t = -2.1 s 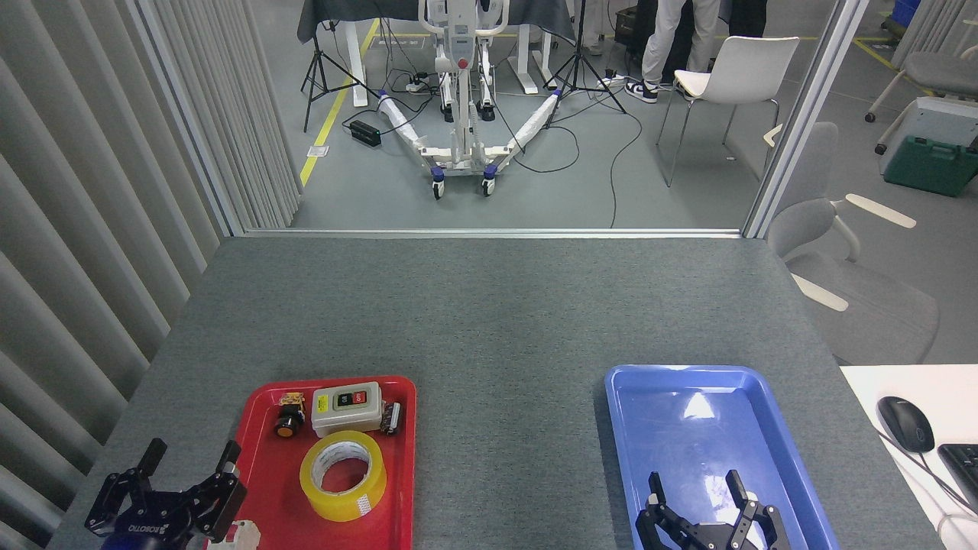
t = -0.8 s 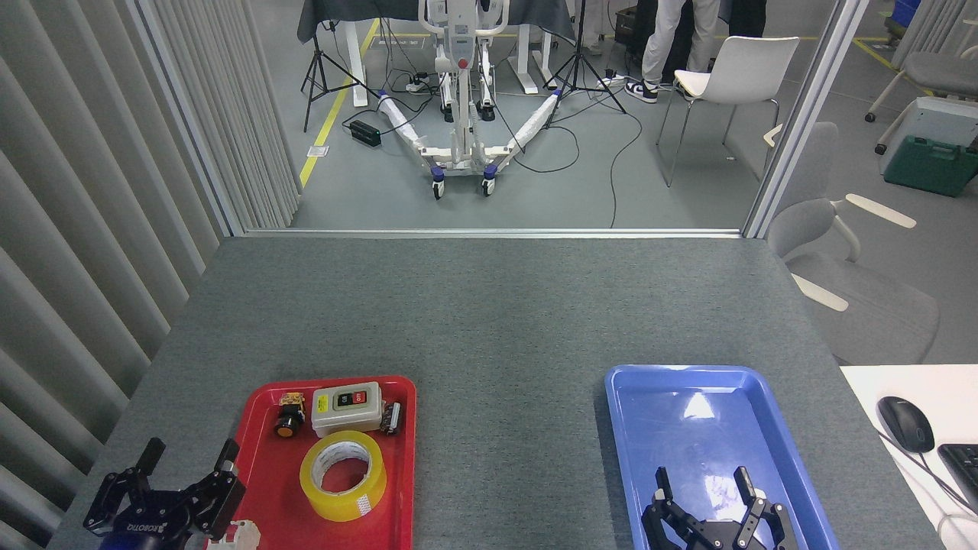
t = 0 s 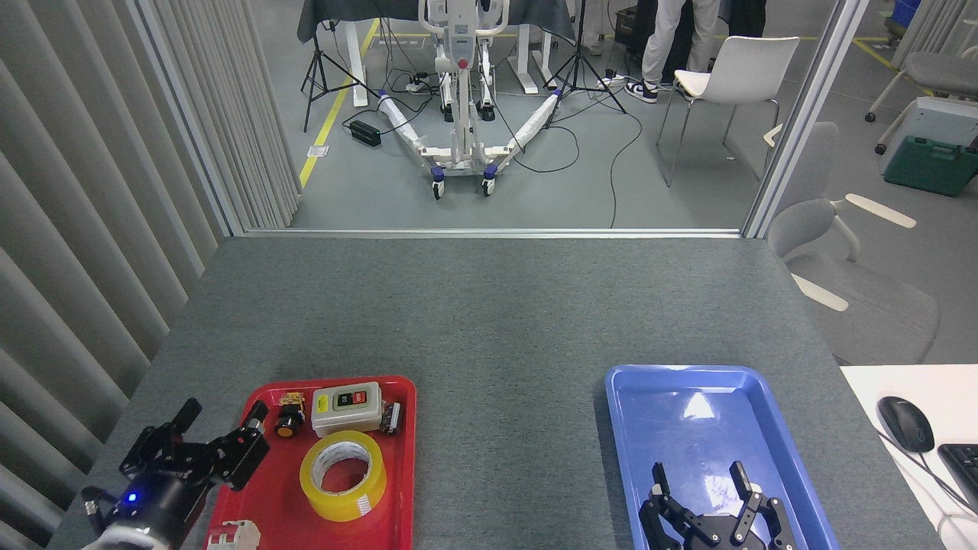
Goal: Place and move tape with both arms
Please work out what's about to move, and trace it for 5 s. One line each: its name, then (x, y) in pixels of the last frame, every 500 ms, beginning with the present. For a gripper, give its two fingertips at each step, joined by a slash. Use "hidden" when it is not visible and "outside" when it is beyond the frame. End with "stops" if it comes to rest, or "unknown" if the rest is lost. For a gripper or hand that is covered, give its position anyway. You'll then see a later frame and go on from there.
yellow tape roll: (342, 475) (342, 475) (342, 475) (342, 475) (342, 475) (342, 475) (344, 478) (353, 481) (374, 456) (418, 401) (493, 369)
robot's left gripper: (198, 401)/(259, 402) (263, 393)/(317, 396) (282, 435)/(335, 441) (287, 444)/(338, 454) (287, 458)/(332, 465) (285, 464)/(326, 470) (296, 471)/(331, 477) (325, 478)/(325, 478) (348, 450)/(348, 450) (395, 386)/(395, 386) (483, 360)/(483, 360)
robot's right gripper: (731, 462)/(659, 464) (734, 486)/(661, 489) (742, 486)/(668, 487) (753, 456)/(678, 457) (758, 457)/(683, 459) (760, 468)/(685, 470) (772, 472)/(696, 472) (777, 462)/(701, 463) (776, 456)/(700, 457) (766, 450)/(691, 454) (740, 445)/(669, 455)

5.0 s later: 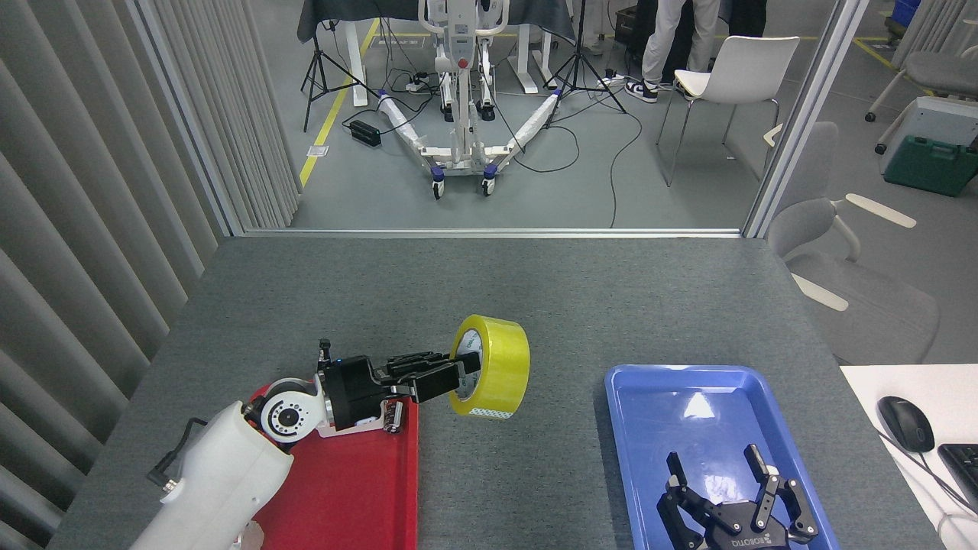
yellow tape roll: (489, 367) (549, 397) (563, 408) (566, 412) (574, 419) (577, 441) (621, 447) (721, 436) (744, 460) (709, 455) (700, 460)
robot's left gripper: (480, 359)/(480, 359) (544, 390)/(544, 390) (555, 397)/(555, 397) (558, 403)/(558, 403) (563, 407)/(563, 407) (550, 407)/(570, 425) (528, 386)/(548, 400) (379, 343)/(398, 345) (270, 371)/(324, 376) (255, 371)/(311, 374) (255, 376)/(312, 378)
robot's right gripper: (744, 446)/(672, 454) (710, 440)/(649, 470) (667, 441)/(615, 488) (617, 432)/(568, 482) (573, 434)/(538, 473) (551, 465)/(545, 474) (577, 472)/(577, 472) (698, 434)/(698, 434) (713, 463)/(707, 463) (731, 464)/(680, 464) (763, 424)/(704, 425)

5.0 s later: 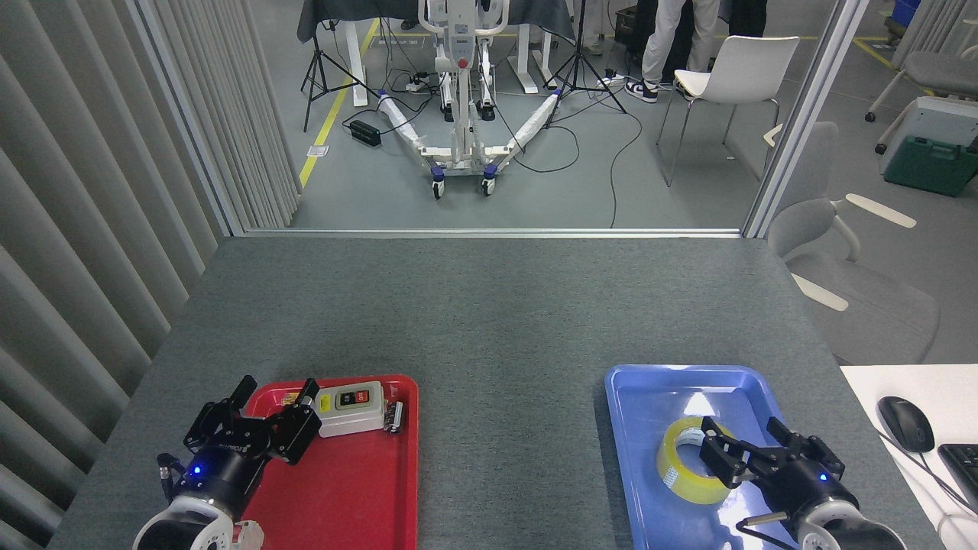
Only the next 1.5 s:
robot's left gripper: (255, 376)/(312, 378) (246, 376)/(302, 376) (218, 382)/(280, 379) unknown
robot's right gripper: (764, 423)/(705, 424) (797, 423)/(730, 427) (795, 442)/(724, 439) unknown

